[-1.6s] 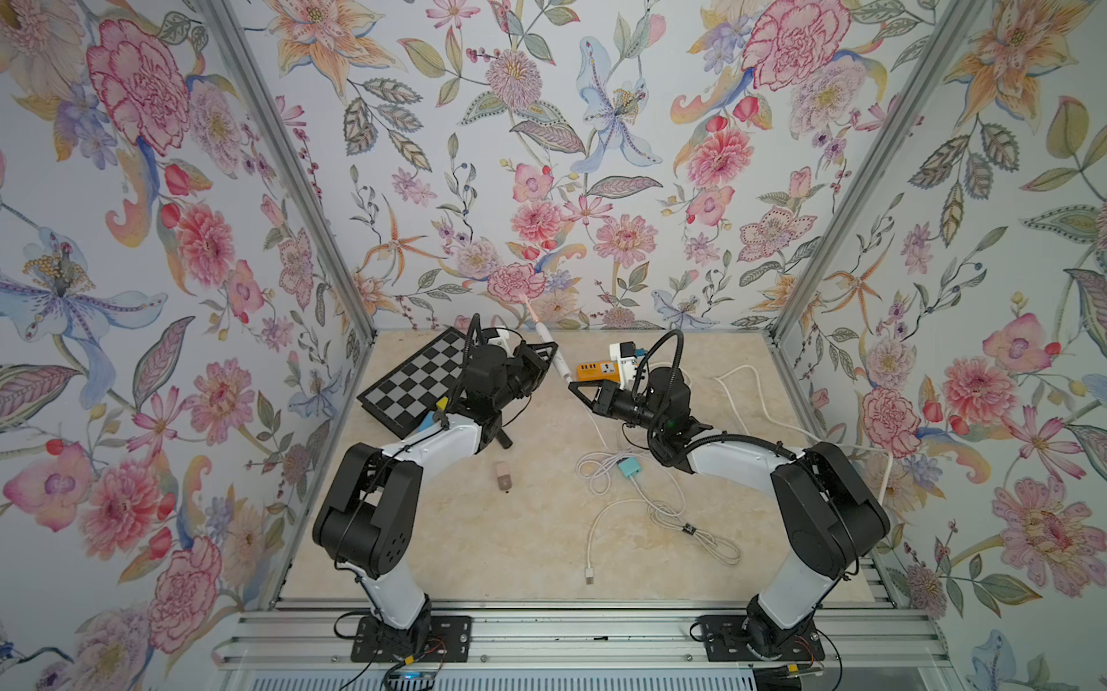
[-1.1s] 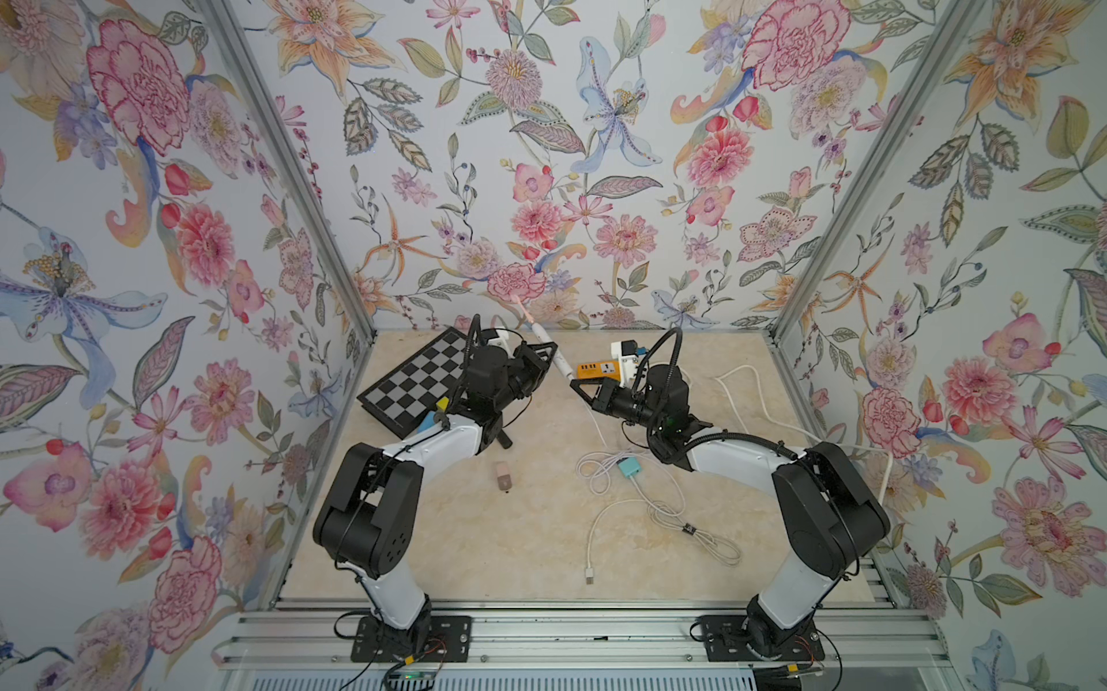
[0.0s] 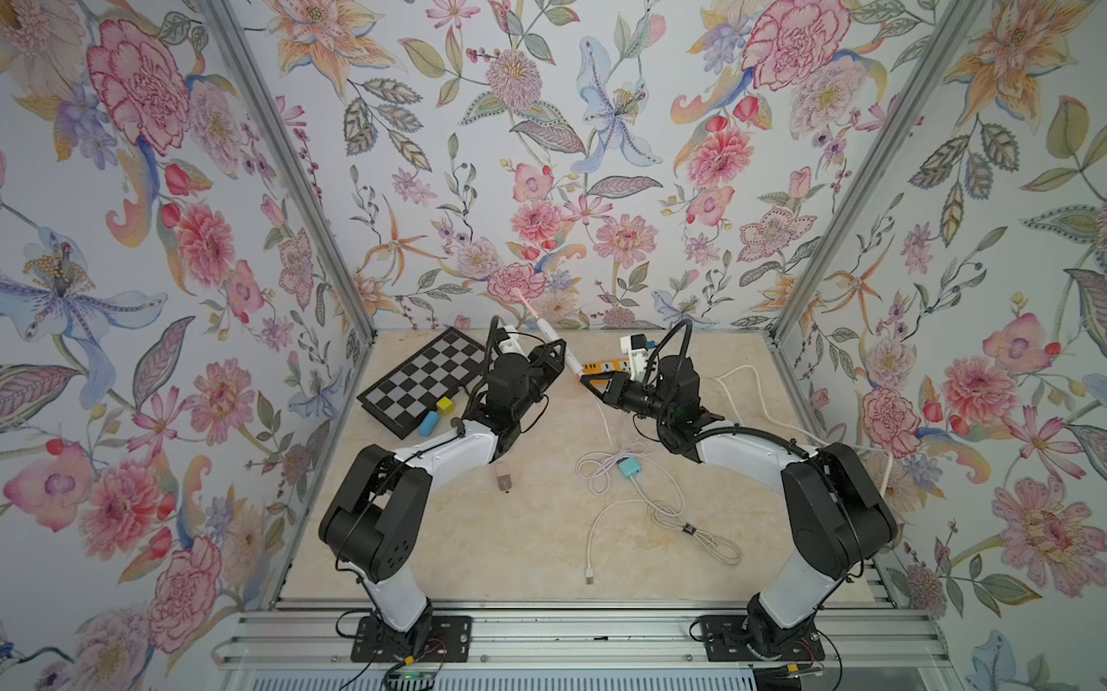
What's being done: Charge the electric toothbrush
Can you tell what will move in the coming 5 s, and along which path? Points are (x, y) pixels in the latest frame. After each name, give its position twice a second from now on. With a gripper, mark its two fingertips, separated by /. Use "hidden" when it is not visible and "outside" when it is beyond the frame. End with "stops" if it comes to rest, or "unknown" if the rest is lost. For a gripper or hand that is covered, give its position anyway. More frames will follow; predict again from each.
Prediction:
white electric toothbrush: (555, 340) (547, 371) (538, 401) (533, 420) stops
teal charger plug: (630, 466) (630, 466) (630, 466) (630, 466) (629, 466) (627, 465) (624, 466) (620, 459) (611, 405) (609, 383) (609, 378)
robot's left gripper: (565, 350)/(568, 344) (573, 365)/(578, 360) (537, 420)/(543, 415) (533, 396)/(553, 387) (602, 431)/(628, 431) (595, 431)/(621, 430) (554, 371)/(582, 369) (559, 369)/(584, 371) (568, 373)/(584, 361) (599, 376)/(606, 370) (600, 374)/(602, 368)
robot's right gripper: (581, 377)/(582, 378) (589, 398)/(597, 399) (633, 418)/(653, 416) (654, 417)/(672, 418) (636, 474)/(652, 474) (629, 485)/(631, 484) (636, 477)/(637, 477) (630, 465)/(631, 465) (615, 410)/(616, 411) (610, 401)/(611, 401) (617, 389)/(640, 381)

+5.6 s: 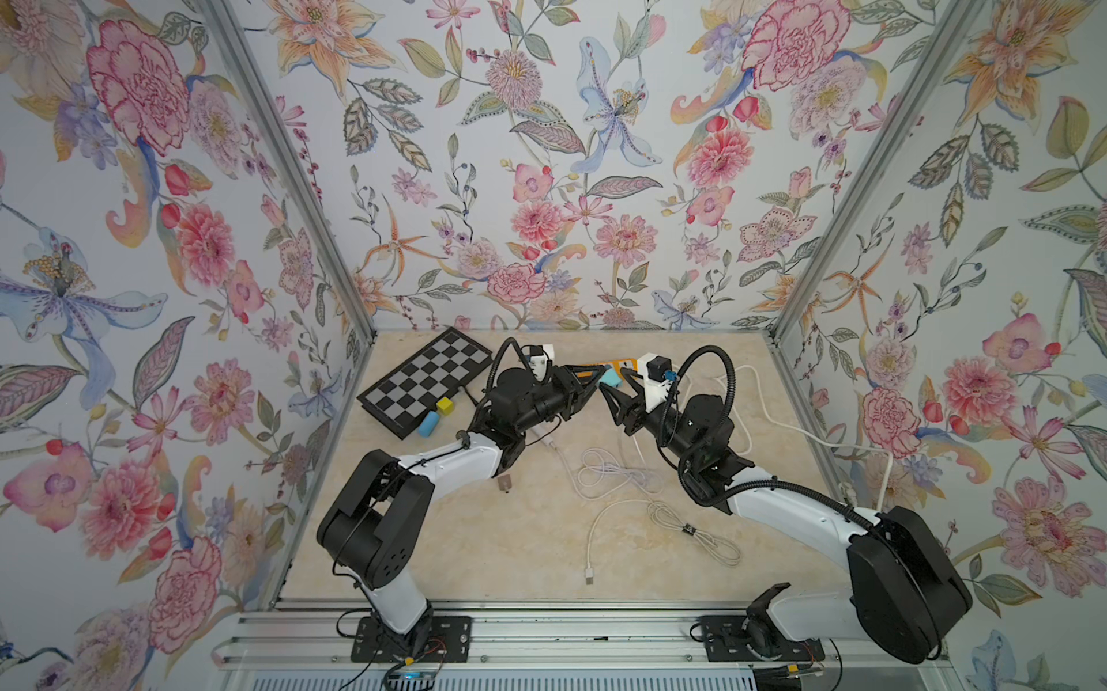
teal charger plug: (611, 378) (610, 378) (622, 365) (637, 347) (629, 343) (627, 343) (623, 363) (607, 377) (613, 383) (619, 389) (619, 389)
orange power strip: (607, 370) (607, 370) (607, 370) (607, 370) (607, 370) (607, 371) (604, 378) (598, 399) stops
coiled white charging cable: (617, 473) (617, 473) (620, 464) (623, 452) stops
robot's left gripper: (603, 377)/(604, 368) (604, 376)/(605, 367) (583, 368)/(599, 344) (507, 345)/(554, 346) (499, 379)/(543, 395) (496, 377)/(540, 394) (496, 380)/(539, 397) (493, 382)/(537, 399) (500, 384)/(544, 402) stops
robot's right gripper: (601, 384)/(622, 370) (599, 386)/(614, 374) (603, 388)/(618, 376) (637, 360)/(651, 362) (623, 339)/(637, 341) (622, 343)/(635, 345) (616, 366)/(629, 366) (599, 379)/(612, 377) (617, 379)/(632, 376) (618, 389)/(633, 388) (618, 392)/(633, 390)

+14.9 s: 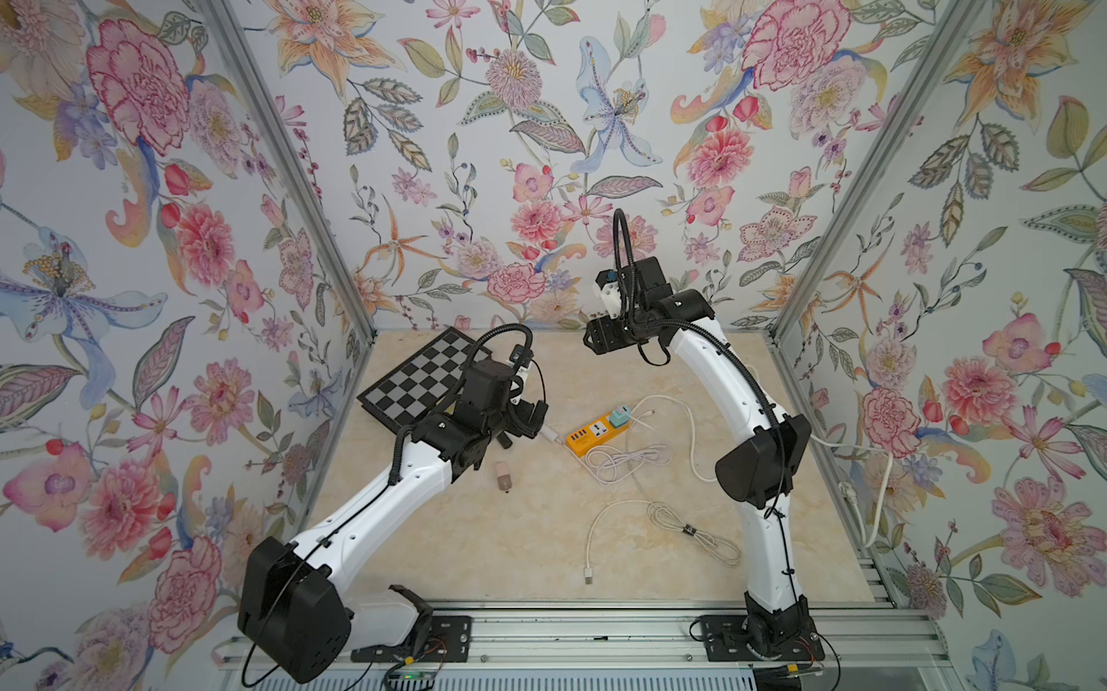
beige cable with black tie: (675, 527) (675, 527) (675, 527) (675, 527) (673, 527) (654, 525) (635, 524) (628, 530) (628, 532) (628, 518) (611, 507)
robot's left gripper: (500, 385)/(543, 399) (596, 513)/(620, 520) (583, 554)/(601, 559) (559, 546)/(583, 553) (567, 553)/(594, 561) (576, 557)/(577, 557) (574, 451)/(574, 452) (591, 451)/(591, 452) (590, 437)/(599, 459) (561, 392)/(579, 389) (572, 385)/(570, 376)
robot's right gripper: (586, 341)/(612, 333) (654, 432)/(679, 429) (652, 444)/(676, 442) (648, 441)/(673, 440) (646, 440)/(670, 438) (644, 439)/(668, 437) (610, 442)/(625, 436) (606, 463)/(613, 433) (599, 450)/(599, 449) (603, 418)/(604, 417) (604, 404)/(604, 403)

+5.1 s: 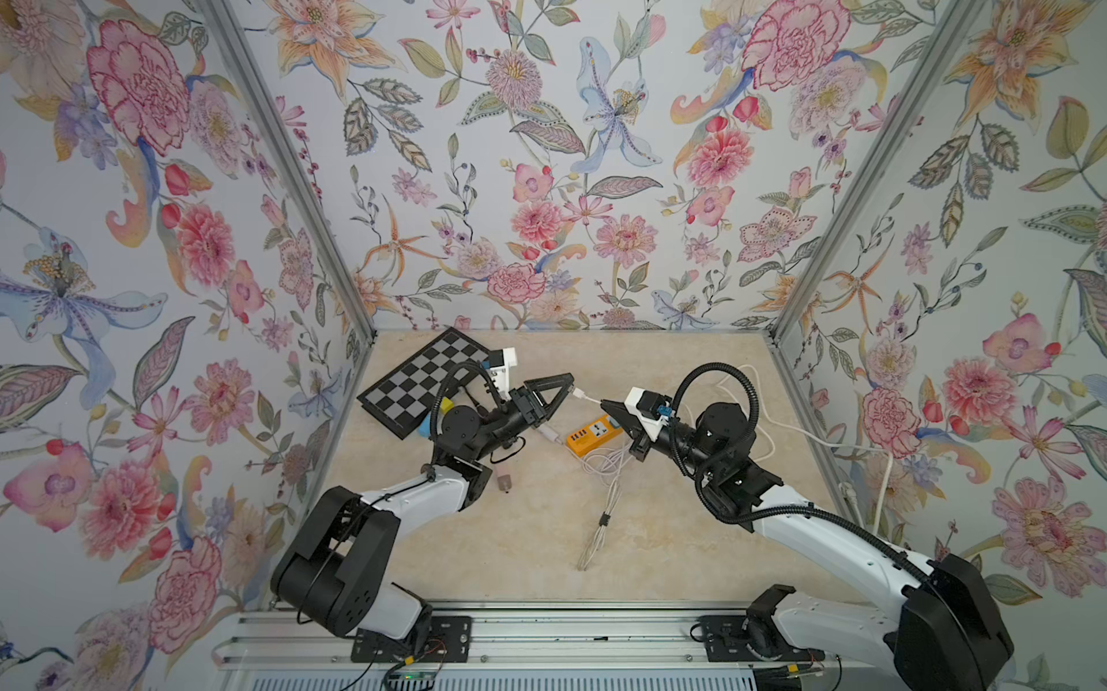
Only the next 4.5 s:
beige cable with black tie: (607, 504) (604, 503) (597, 495) (589, 480) (590, 479) (592, 481) (605, 500) (613, 509) stops
robot's left gripper: (572, 385)/(570, 376) (571, 382)/(570, 378) (574, 362)/(574, 362) (575, 358)/(575, 358) (576, 358)/(576, 358) (574, 359)/(578, 358) (476, 397)/(499, 395) (484, 415)/(513, 417) (486, 468)/(513, 460) (504, 474)/(513, 472)
robot's right gripper: (602, 404)/(603, 403) (596, 400)/(596, 399) (589, 399)/(599, 380) (583, 382)/(583, 378) (581, 370)/(581, 368) (582, 367)/(582, 367) (617, 381)/(617, 380) (618, 393)/(618, 392) (620, 397)/(621, 396) (615, 404)/(616, 403)

